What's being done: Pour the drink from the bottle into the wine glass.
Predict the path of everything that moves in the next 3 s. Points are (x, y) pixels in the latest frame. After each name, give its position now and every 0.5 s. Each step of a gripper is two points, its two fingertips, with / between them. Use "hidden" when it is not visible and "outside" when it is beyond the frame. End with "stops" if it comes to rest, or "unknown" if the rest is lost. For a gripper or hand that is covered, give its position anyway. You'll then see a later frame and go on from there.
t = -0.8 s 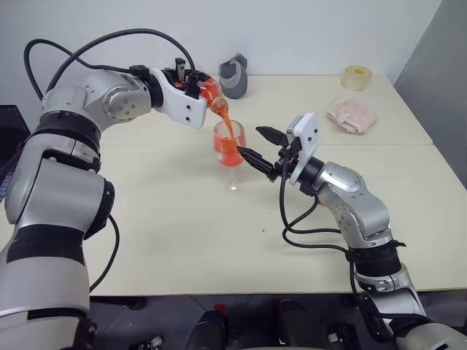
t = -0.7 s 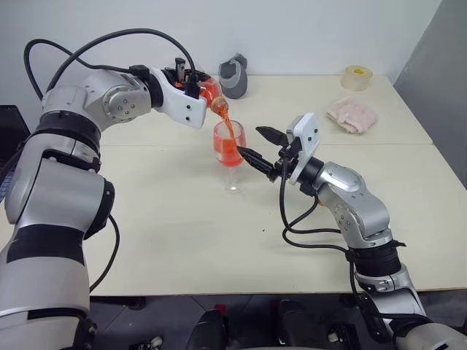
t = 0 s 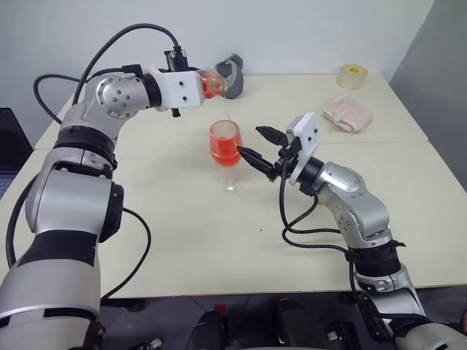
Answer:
clear plastic bottle of red drink: (202, 83) (177, 62) (129, 126) (134, 150) (138, 157) (144, 155) (150, 154)
left gripper: (200, 71)/(195, 91) (163, 53)/(188, 66) (115, 120)/(138, 120) (119, 144)/(143, 142) (120, 160)/(149, 157) (120, 185)/(154, 183) (123, 202)/(159, 199)
right gripper: (236, 147)/(256, 128) (238, 150)/(256, 131) (242, 208)/(252, 180) (242, 207)/(253, 181) (242, 207)/(254, 181) (266, 201)/(284, 185) (296, 198)/(320, 193)

